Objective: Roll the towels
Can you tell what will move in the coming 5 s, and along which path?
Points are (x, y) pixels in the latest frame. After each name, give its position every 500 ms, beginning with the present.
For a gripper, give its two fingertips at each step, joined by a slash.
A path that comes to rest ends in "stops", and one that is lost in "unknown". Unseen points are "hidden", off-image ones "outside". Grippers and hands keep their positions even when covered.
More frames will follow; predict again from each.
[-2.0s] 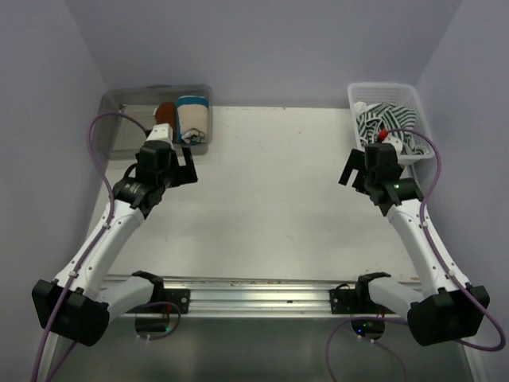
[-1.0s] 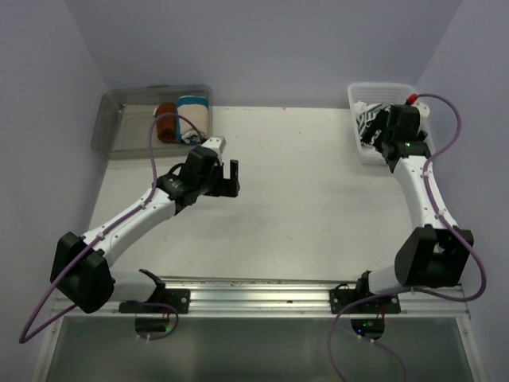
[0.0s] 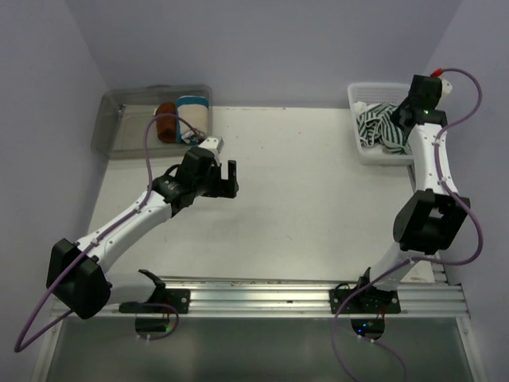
green and white striped towel: (386, 127) (387, 127) (382, 130) (344, 150) (307, 170) stops
robot's left gripper: (211, 185)/(237, 187) (210, 185)/(237, 187) (210, 185)/(237, 188) (200, 165)/(228, 164) (162, 157)/(191, 148) (229, 203)/(255, 204) (251, 209)/(276, 208) (272, 208)/(278, 208) (262, 175)/(262, 175) (264, 201)/(285, 207) (278, 205)/(294, 212)
robot's right gripper: (398, 120)/(401, 122) (396, 137)/(409, 145) (407, 112)/(407, 112) (351, 57)/(351, 57) (241, 186)/(252, 184) (331, 147)/(351, 154) (336, 166)/(357, 174) (334, 171)/(355, 179) (335, 171)/(356, 179) (353, 175)/(375, 188) (351, 176)/(373, 189)

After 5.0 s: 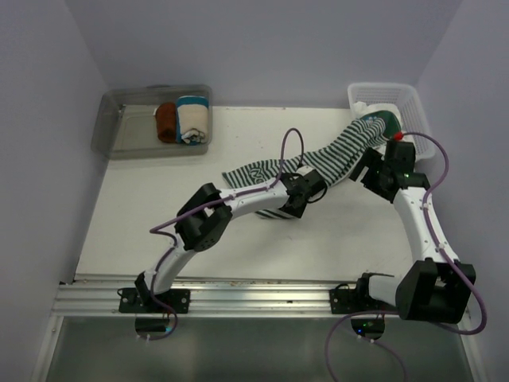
green and white striped towel: (306, 170) (310, 168) (301, 155) (270, 183) (266, 183) (263, 182) (260, 178) (250, 171) (246, 173) (246, 173) (261, 164)
robot's left gripper: (279, 206)/(292, 212) (278, 200)/(278, 200) (239, 167)/(239, 167) (198, 196)/(198, 196) (191, 194)/(191, 194) (187, 193)/(187, 193) (186, 163)/(186, 163) (184, 160)/(184, 160) (183, 165)/(183, 165) (182, 167)/(182, 167) (172, 155)/(195, 152)
robot's right gripper: (351, 177)/(373, 189) (350, 178)/(372, 190) (352, 174)/(374, 186) (331, 185)/(350, 196) (328, 187)/(345, 197) (336, 186)/(336, 186) (350, 147)/(350, 147) (338, 162)/(353, 170) (317, 195)/(331, 200) (315, 193)/(315, 193) (351, 136)/(352, 137)

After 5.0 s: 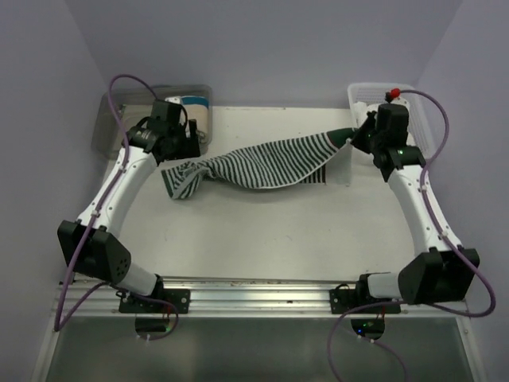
green and white striped towel: (262, 163) (262, 179) (261, 179) (261, 179) (257, 177) (246, 176) (261, 172) (262, 198) (260, 218) (263, 218) (268, 206)
robot's left gripper: (170, 156)/(196, 153) (179, 201)/(195, 197) (201, 218)/(218, 210) (213, 214)/(215, 213) (186, 177)/(186, 177) (139, 139)/(139, 139) (121, 121)/(121, 121) (95, 137)/(95, 137) (147, 182)/(147, 182) (159, 181)/(159, 181) (163, 171)/(163, 171)
robot's right gripper: (353, 137)/(353, 137) (350, 202)/(350, 202) (349, 198)/(349, 199) (348, 198)/(348, 198) (351, 189)/(351, 189) (370, 159)/(370, 159) (410, 158)/(410, 158) (447, 184)/(448, 184) (382, 183)/(382, 183) (366, 168)/(367, 168) (371, 161)/(372, 161)

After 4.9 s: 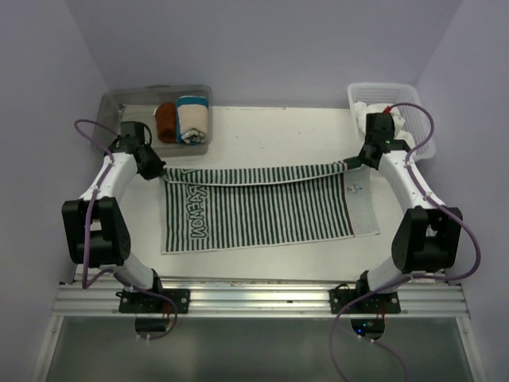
robot's left gripper: (163, 173)/(163, 173) (163, 166)/(163, 166) (163, 189)/(163, 189) (165, 206)/(165, 206) (164, 207)/(164, 207) (164, 212)/(164, 212) (159, 227)/(172, 218) (158, 200)/(173, 191) (186, 219)/(200, 212) (184, 226)/(198, 219) (178, 203)/(193, 197)
robot's right gripper: (370, 161)/(371, 161) (374, 163)/(374, 163) (379, 198)/(379, 198) (379, 211)/(379, 211) (380, 210)/(380, 210) (378, 218)/(378, 218) (370, 217)/(382, 226) (358, 199)/(375, 210) (329, 204)/(345, 212) (348, 189)/(364, 199) (348, 181)/(364, 191)

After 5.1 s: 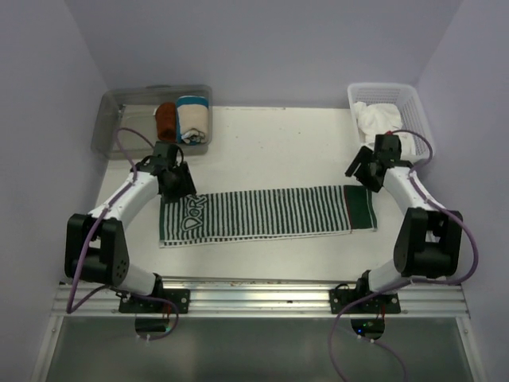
green and white striped towel: (268, 215) (268, 215) (268, 215) (268, 215) (267, 215) (266, 216) (264, 216) (259, 218) (254, 220) stops
robot's left gripper: (179, 200)/(195, 194) (181, 212)/(196, 207) (165, 211)/(179, 204) (180, 205)/(195, 201) (177, 214)/(190, 209) (175, 214)/(188, 209) (171, 214)/(185, 208) (155, 208)/(168, 202) (162, 200)/(176, 194) (164, 205)/(178, 199) (166, 205)/(179, 199)
robot's right gripper: (347, 176)/(363, 186) (345, 183)/(361, 193) (342, 181)/(358, 191) (331, 178)/(347, 187) (332, 181)/(348, 190) (341, 183)/(358, 191) (339, 185)/(356, 194) (321, 195)/(339, 202) (352, 202)/(368, 212) (346, 223)/(358, 230) (351, 215)/(367, 225)

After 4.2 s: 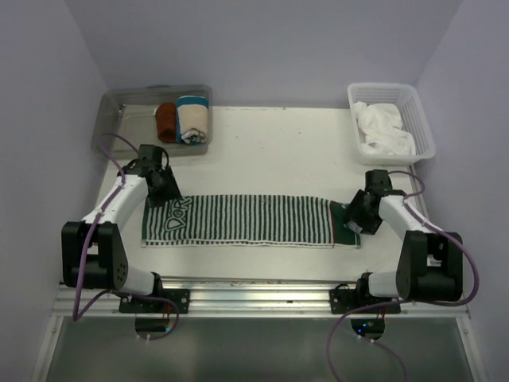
green and white striped towel: (251, 220) (251, 220) (251, 220) (252, 220) (251, 220) (249, 220) (265, 216) (278, 214) (274, 216) (262, 219) (254, 220)
robot's left gripper: (164, 204)/(178, 199) (165, 205)/(179, 199) (166, 205)/(179, 200) (166, 207)/(180, 202) (167, 209)/(180, 204) (168, 209)/(181, 204) (185, 221)/(199, 217) (235, 217)/(247, 215) (206, 210)/(221, 207) (195, 230)/(210, 226) (197, 229)/(211, 225)
robot's right gripper: (346, 222)/(361, 231) (350, 218)/(362, 226) (346, 218)/(362, 227) (350, 224)/(351, 226) (353, 215)/(353, 215) (341, 211)/(341, 211) (357, 201)/(357, 201) (372, 196)/(373, 196) (325, 193)/(326, 193) (266, 203)/(267, 203) (231, 202)/(232, 202)

